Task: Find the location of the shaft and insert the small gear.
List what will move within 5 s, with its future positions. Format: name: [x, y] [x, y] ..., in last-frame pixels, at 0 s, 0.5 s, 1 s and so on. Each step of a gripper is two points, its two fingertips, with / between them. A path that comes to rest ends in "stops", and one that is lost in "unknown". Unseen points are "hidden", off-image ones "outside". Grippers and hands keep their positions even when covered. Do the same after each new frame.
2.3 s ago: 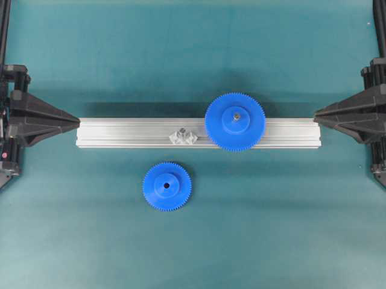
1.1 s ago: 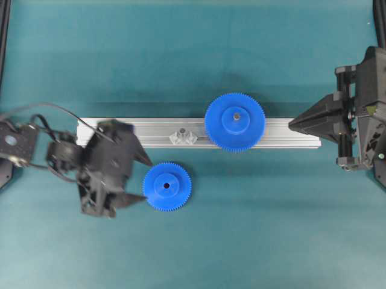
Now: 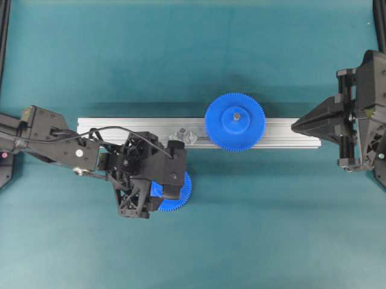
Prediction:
small blue gear: [167, 187] [167, 187] [167, 187] [167, 187] [167, 187] [167, 187] [176, 161] [181, 140] [182, 131] stops
robot's left gripper: [178, 167]/[173, 206] [179, 169]/[174, 206] [181, 169]/[176, 207] [181, 169]/[176, 207] [180, 170]/[177, 207] [178, 175]/[175, 202] [187, 162]/[184, 192] [189, 121]/[188, 152] [190, 119]/[189, 148] [192, 115]/[191, 144] [190, 112]/[190, 142]
robot's right gripper: [297, 124]/[297, 119] [302, 124]/[302, 119] [303, 125]/[303, 119] [304, 125]/[304, 120] [306, 125]/[306, 120] [306, 126]/[306, 120] [310, 126]/[311, 121] [315, 126]/[316, 120] [319, 125]/[320, 120] [320, 121]/[320, 116] [320, 121]/[320, 116]

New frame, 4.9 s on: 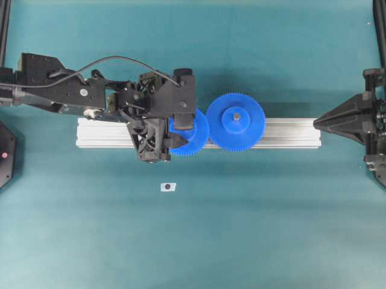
robot's left gripper: [191, 113]/[191, 142] [193, 106]/[193, 144] [198, 94]/[199, 132] [188, 113]/[188, 127] [193, 116]/[194, 128] [195, 120]/[195, 132] [196, 123]/[196, 134] [194, 117]/[195, 128] [202, 113]/[204, 125] [179, 116]/[179, 130] [162, 118]/[162, 132]

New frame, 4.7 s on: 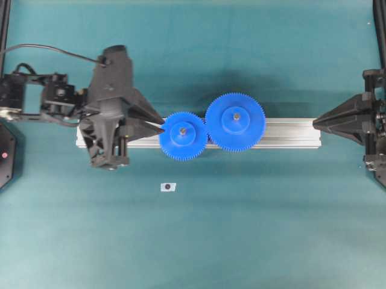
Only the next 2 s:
robot's left gripper: [171, 116]/[171, 130] [159, 118]/[159, 132] stops

